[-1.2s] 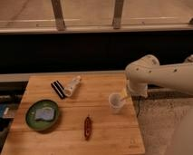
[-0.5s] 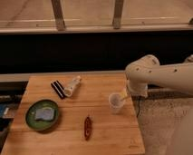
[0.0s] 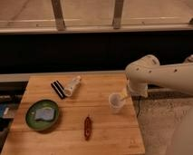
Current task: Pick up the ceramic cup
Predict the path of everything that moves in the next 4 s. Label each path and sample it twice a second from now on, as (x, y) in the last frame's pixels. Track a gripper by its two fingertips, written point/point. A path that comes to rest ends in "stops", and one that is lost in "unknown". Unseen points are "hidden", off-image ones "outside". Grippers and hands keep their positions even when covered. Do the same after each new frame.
white ceramic cup: (116, 103) (116, 103) (116, 103) (116, 103) (117, 103) (114, 104) (110, 98) (106, 92) (103, 88)
robot's right gripper: (122, 99)/(143, 95) (122, 99)/(143, 95) (122, 100)/(142, 95) (118, 103)/(137, 98) (115, 105)/(133, 101) (113, 106)/(123, 103) (116, 104)/(117, 104) (110, 96)/(111, 96) (108, 84)/(109, 83)

